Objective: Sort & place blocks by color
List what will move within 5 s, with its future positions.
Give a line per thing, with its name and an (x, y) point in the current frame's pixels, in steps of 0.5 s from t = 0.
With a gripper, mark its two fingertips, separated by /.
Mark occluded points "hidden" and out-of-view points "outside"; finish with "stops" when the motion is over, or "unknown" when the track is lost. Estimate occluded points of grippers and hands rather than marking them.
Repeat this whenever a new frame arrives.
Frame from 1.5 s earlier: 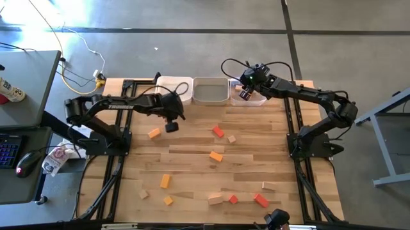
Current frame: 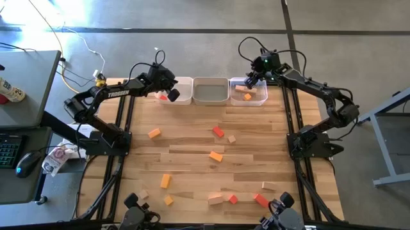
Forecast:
small orange cube: (247, 97) (247, 97) (247, 97) (247, 97) (247, 97) hidden hidden hidden hidden (225, 84) (218, 87)
robot's left gripper: (175, 83)/(175, 83) (175, 83)/(176, 83) (174, 79)/(178, 83) (178, 74)/(182, 78) (182, 77)/(185, 83) (181, 78)/(185, 83) (181, 78)/(185, 83) (181, 78)/(185, 83) (181, 78)/(185, 83) (181, 78)/(185, 83) (181, 86)/(185, 92)
robot's right gripper: (246, 74)/(251, 70) (244, 82)/(249, 78) (243, 83)/(247, 79) (245, 83)/(250, 79) (244, 92)/(249, 88) (244, 97)/(249, 93) (245, 99)/(250, 96) (246, 99)/(249, 97) (246, 94)/(248, 92) (230, 85)/(233, 83) (214, 88)/(217, 86)

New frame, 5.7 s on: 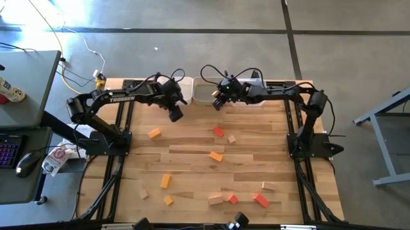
orange rectangular block: (154, 133) (154, 133) (154, 133) (154, 133) (154, 133) (154, 133) (154, 133) (154, 133) hidden hidden (196, 86)
robot's left gripper: (176, 105)/(178, 110) (171, 113)/(174, 118) (165, 116)/(168, 121) (157, 123)/(160, 128) (155, 126)/(159, 131) (156, 129)/(159, 133) (154, 130)/(158, 135) (152, 132)/(156, 137) (159, 126)/(161, 129) (185, 112)/(187, 115) (198, 96)/(200, 99)
robot's right gripper: (215, 96)/(218, 93) (214, 96)/(218, 91) (212, 98)/(218, 91) (210, 106)/(214, 98) (210, 106)/(214, 98) (210, 106)/(214, 98) (210, 106)/(214, 98) (211, 105)/(215, 97) (215, 105)/(219, 96) (218, 107)/(222, 99) (223, 103)/(228, 95)

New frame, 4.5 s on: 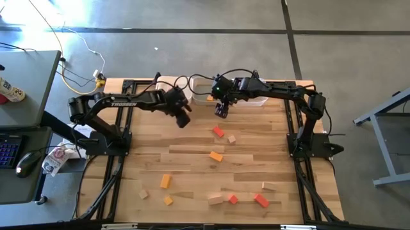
orange rectangular block: hidden (196, 86) (198, 84) (202, 86) (204, 91) stops
robot's left gripper: (185, 112)/(187, 115) (198, 96)/(200, 99) (199, 83)/(201, 86) (203, 88)/(206, 90) (202, 89)/(206, 94) (199, 86)/(204, 93) (198, 98)/(201, 106) (201, 117)/(203, 126) (202, 132)/(204, 141) (201, 144)/(202, 154) (199, 149)/(200, 158)
robot's right gripper: (218, 107)/(222, 99) (223, 103)/(228, 95) (225, 97)/(230, 88) (225, 100)/(231, 92) (227, 116)/(233, 108) (236, 136)/(240, 127) (247, 155)/(251, 145) (257, 172)/(259, 161) (267, 185)/(268, 174) (273, 191)/(274, 180) (269, 192)/(270, 181)

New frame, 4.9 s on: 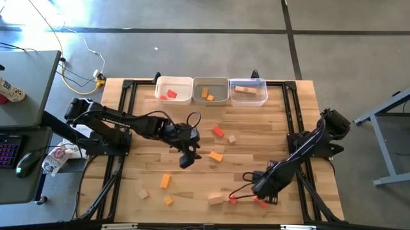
robot's left gripper: (200, 148)/(201, 158) (192, 148)/(194, 157) (178, 147)/(180, 157) (172, 157)/(173, 168) (170, 158)/(173, 168) (168, 160)/(173, 169) (166, 160)/(171, 169) (165, 162)/(171, 170) (160, 169)/(168, 175) (158, 174)/(167, 179) (160, 178)/(169, 182)
robot's right gripper: (270, 191)/(271, 180) (270, 188)/(272, 179) (265, 184)/(267, 180) (250, 157)/(251, 153) (245, 118)/(247, 115) (249, 88)/(252, 85) (251, 84)/(254, 83) (248, 92)/(254, 89) (246, 87)/(256, 82) (242, 89)/(251, 83) (239, 93)/(248, 86)

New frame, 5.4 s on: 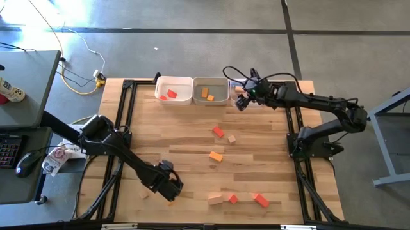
orange rectangular block: hidden hidden hidden hidden hidden (206, 111) (203, 90) (203, 79) (204, 83) (207, 89) (209, 91)
robot's left gripper: (162, 180)/(171, 185) (164, 180)/(169, 184) (169, 173)/(172, 176) (179, 155)/(182, 159) (193, 135)/(195, 139) (204, 114)/(207, 118) (204, 93)/(207, 96) (204, 83)/(207, 85) (203, 88)/(206, 90) stops
robot's right gripper: (238, 95)/(246, 88) (233, 103)/(241, 95) (229, 120)/(235, 111) (235, 145)/(239, 135) (239, 158)/(244, 148) (243, 165)/(247, 155) (243, 167)/(249, 158) (246, 173)/(252, 165) (247, 179)/(253, 171) (250, 186)/(255, 178) (251, 189)/(256, 180)

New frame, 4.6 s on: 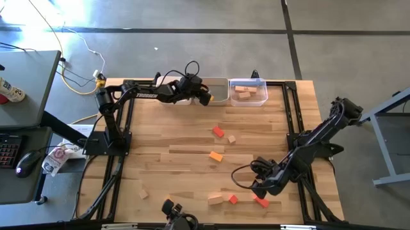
robot's left gripper: (201, 87)/(207, 91) (200, 88)/(206, 93) (187, 92)/(193, 98) (185, 92)/(191, 98) (185, 91)/(191, 97) (185, 91)/(191, 97) (185, 92)/(191, 98) (189, 98)/(194, 105) (195, 111)/(196, 119) (199, 124)/(197, 133) (205, 133)/(201, 142)
robot's right gripper: (250, 187)/(256, 179) (251, 190)/(257, 181) (257, 190)/(264, 181) (262, 200)/(269, 191) (261, 206)/(268, 196) (261, 205)/(269, 196) (264, 203)/(267, 200) (256, 198)/(259, 194) (236, 185)/(238, 180) (223, 170)/(224, 165) (219, 152)/(220, 146)

